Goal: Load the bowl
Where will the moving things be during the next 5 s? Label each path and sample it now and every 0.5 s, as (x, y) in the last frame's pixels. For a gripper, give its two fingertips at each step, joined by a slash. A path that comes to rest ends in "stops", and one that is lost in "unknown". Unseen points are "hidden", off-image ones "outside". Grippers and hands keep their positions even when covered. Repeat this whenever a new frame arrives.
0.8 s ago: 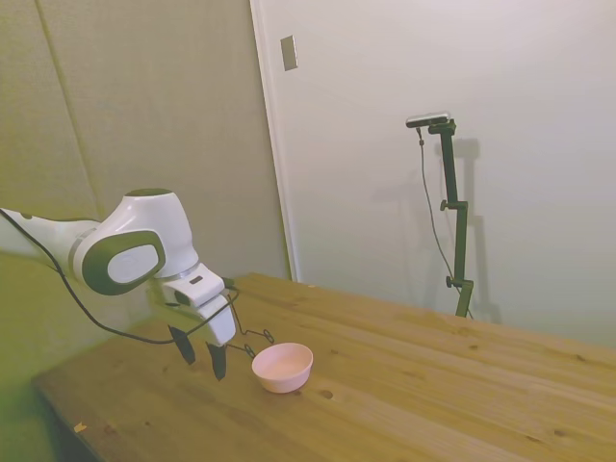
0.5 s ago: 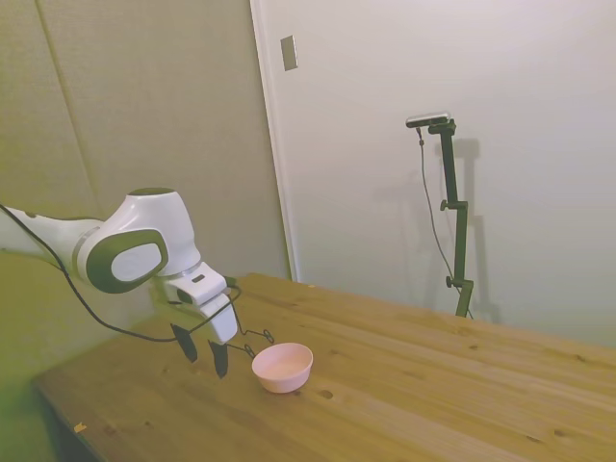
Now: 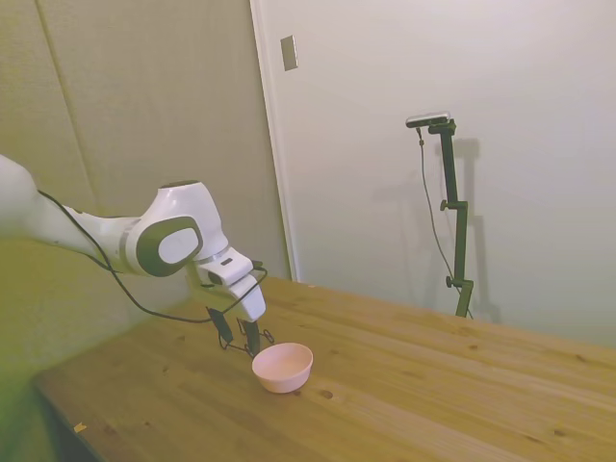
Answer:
pink bowl: (282, 368) (282, 368) (283, 368) (283, 368) (284, 369) (276, 350) (269, 332) (262, 315) (244, 305) stops
robot gripper: (229, 343)/(255, 357) (252, 356)/(276, 367) (258, 360)/(279, 369) (261, 361)/(278, 370) (264, 363)/(277, 371) (256, 342)/(266, 347) (249, 321)/(254, 324) (242, 303)/(244, 304) (225, 288)/(227, 289) stops

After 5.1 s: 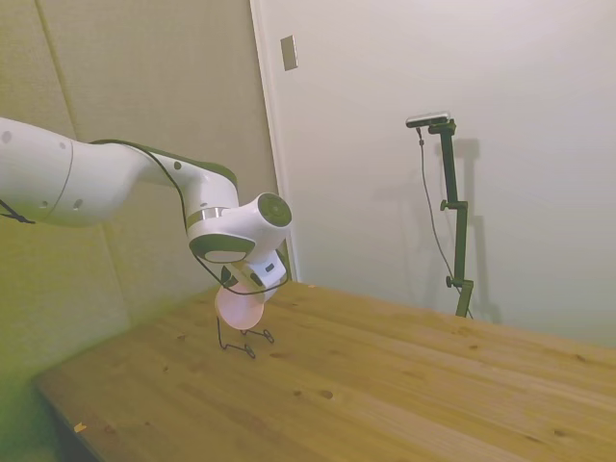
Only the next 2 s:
pink bowl: (240, 305) (240, 313) (242, 319) stops
robot gripper: (223, 287)/(225, 288) (224, 294)/(226, 295) (226, 298)/(228, 299) (224, 297)/(230, 302) (221, 295)/(231, 304)

